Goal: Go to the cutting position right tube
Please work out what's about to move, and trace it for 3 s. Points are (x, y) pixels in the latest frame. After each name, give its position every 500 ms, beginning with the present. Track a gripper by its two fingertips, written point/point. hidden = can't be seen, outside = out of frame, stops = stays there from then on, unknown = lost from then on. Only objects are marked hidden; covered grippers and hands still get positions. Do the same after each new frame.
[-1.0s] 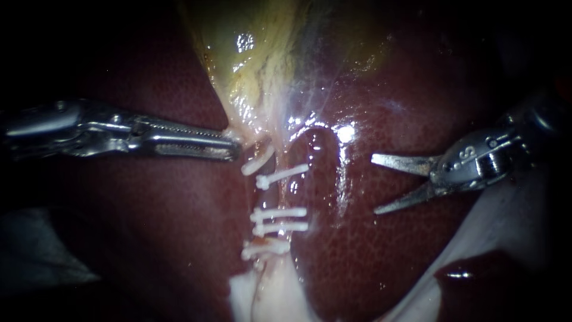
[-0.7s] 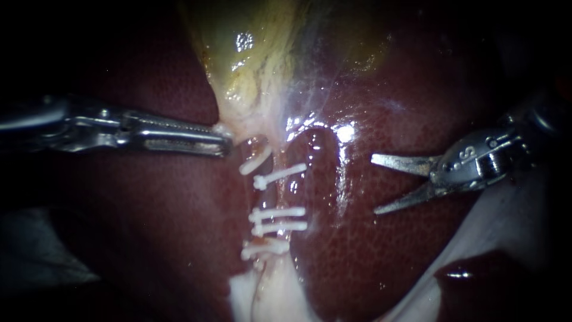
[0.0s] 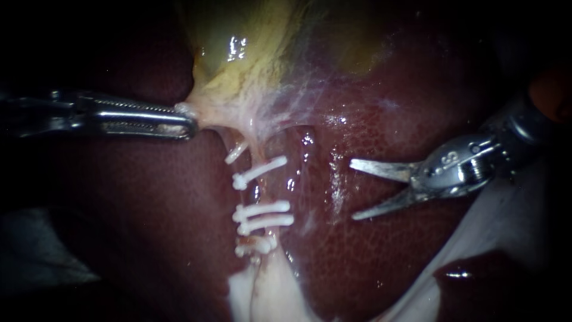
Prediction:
thin tube with three white clips: (265, 194) (265, 196) (265, 196) (264, 196) (262, 198) (258, 199) (252, 199)
left gripper: (195, 119)/(192, 132) (198, 125)/(196, 138) (198, 126)/(196, 139) (198, 126)/(196, 139) (199, 126)/(197, 139) stops
right gripper: (350, 164)/(353, 217) (296, 177)/(291, 225) (273, 178)/(276, 221) (264, 183)/(263, 222) (247, 187)/(246, 224) (214, 188)/(228, 224) (191, 183)/(199, 215)

